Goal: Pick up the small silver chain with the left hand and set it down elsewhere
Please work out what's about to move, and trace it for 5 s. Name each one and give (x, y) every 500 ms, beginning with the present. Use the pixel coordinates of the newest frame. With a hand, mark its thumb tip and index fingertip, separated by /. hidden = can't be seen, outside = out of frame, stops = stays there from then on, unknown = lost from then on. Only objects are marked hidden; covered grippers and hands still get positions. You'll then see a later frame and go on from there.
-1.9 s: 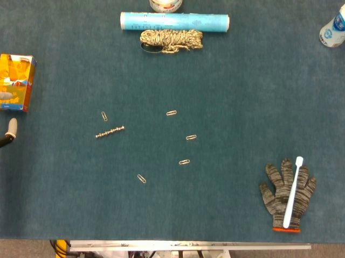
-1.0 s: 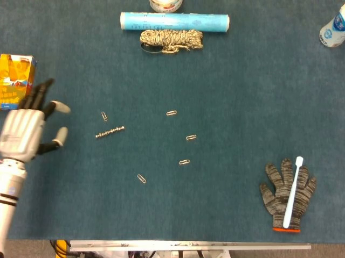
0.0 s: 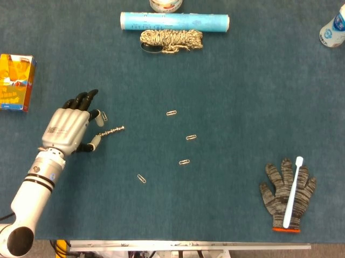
white five-fingered robot hand: (99, 136)/(102, 126) (105, 140)/(105, 127) (111, 141)/(110, 130) (113, 140)/(112, 129) (112, 140)/(111, 129) (110, 137)/(109, 126) (106, 133)/(104, 122) (104, 135)/(102, 124) (103, 136)/(101, 126) (102, 134)/(100, 126) (101, 133)/(100, 127)

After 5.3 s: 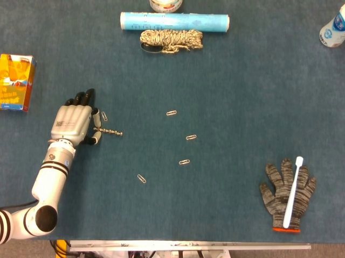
small silver chain: (108, 131) (107, 131) (108, 129) (109, 126) (107, 118) (101, 117) (94, 118) (109, 112) (125, 109) (139, 111) (147, 113)
metal paper clip: (105, 116) (105, 116) (105, 116) (105, 116) (105, 116) (103, 116) (101, 116) (115, 110) (132, 107) (145, 109) (152, 111)
white five-fingered robot hand: (100, 132)/(99, 127) (99, 132)/(98, 127) (100, 131)/(97, 127) (101, 128)/(98, 125) (100, 122)/(96, 118) (94, 121)/(90, 118) (87, 123)/(82, 119) (102, 117)/(97, 114) (119, 113)/(114, 110) (132, 115)/(128, 111) (141, 117)/(138, 113)

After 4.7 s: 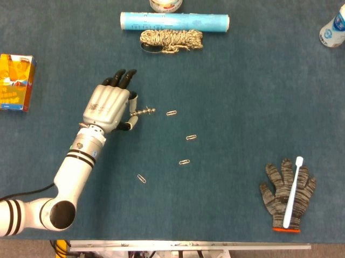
small silver chain: (143, 112) (150, 113) (156, 115) (162, 117) (163, 118) (167, 127) (174, 137) (181, 142) (180, 141) (176, 145) (174, 156)
metal paper clip: (149, 111) (154, 111) (159, 114) (165, 115) (166, 116) (170, 124) (177, 135) (184, 141) (183, 140) (179, 142) (178, 154)
metal paper clip: (171, 113) (171, 113) (171, 113) (171, 113) (172, 114) (176, 123) (183, 134) (190, 140) (188, 138) (184, 141) (183, 152)
metal paper clip: (191, 138) (191, 138) (191, 138) (191, 138) (191, 138) (191, 138) (191, 138) (191, 138) (192, 137) (188, 139) (187, 151)
white five-fingered robot hand: (136, 116)/(133, 112) (145, 118)/(141, 114) (152, 121)/(148, 117) (158, 122)/(154, 119) (159, 123)/(155, 120) (162, 132)/(158, 128) (169, 143)/(165, 139) (176, 148)/(172, 144) (175, 146)/(171, 143) (170, 150)/(165, 147) (168, 161)/(164, 157)

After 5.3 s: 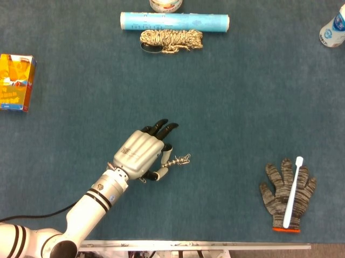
small silver chain: (172, 163) (172, 166) (172, 167) (167, 166) (156, 167) (146, 170) (137, 174) (129, 176) (128, 177) (128, 169) (128, 154)
metal paper clip: (177, 160) (176, 164) (176, 164) (171, 163) (159, 164) (149, 167) (141, 171) (133, 174) (133, 175) (132, 166) (134, 153)
metal paper clip: (183, 159) (182, 162) (182, 163) (177, 162) (165, 163) (155, 166) (147, 169) (139, 171) (138, 172) (138, 164) (139, 153)
metal paper clip: (187, 157) (186, 161) (186, 161) (181, 161) (170, 161) (160, 164) (151, 168) (143, 169) (142, 170) (143, 161) (142, 152)
metal paper clip: (184, 162) (184, 162) (185, 162) (180, 161) (169, 161) (159, 165) (150, 168) (143, 170) (142, 171) (142, 162) (142, 153)
metal paper clip: (142, 178) (142, 178) (142, 178) hidden (142, 178) (142, 178) (142, 178) (142, 179) (141, 177) (140, 164) (140, 154)
white five-fingered robot hand: (167, 168)/(163, 164) (166, 171)/(163, 167) (166, 172)/(162, 168) (161, 171)/(157, 167) (150, 173)/(146, 169) (139, 176)/(136, 172) (130, 180)/(126, 176) (123, 182)/(119, 178) (122, 183)/(118, 180) (122, 175)/(117, 171) (118, 156)/(119, 149)

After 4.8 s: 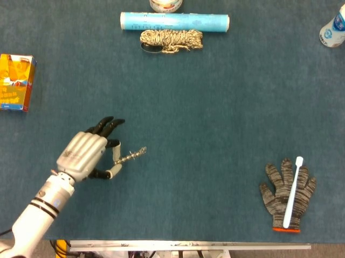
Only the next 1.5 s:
small silver chain: (127, 158) (127, 152) (121, 155) (121, 155)
metal paper clip: (142, 150) (142, 153) (137, 156) (137, 156)
white five-fingered robot hand: (121, 164)/(116, 161) (114, 148)/(119, 134) (93, 139)/(95, 102) (37, 131)/(27, 94)

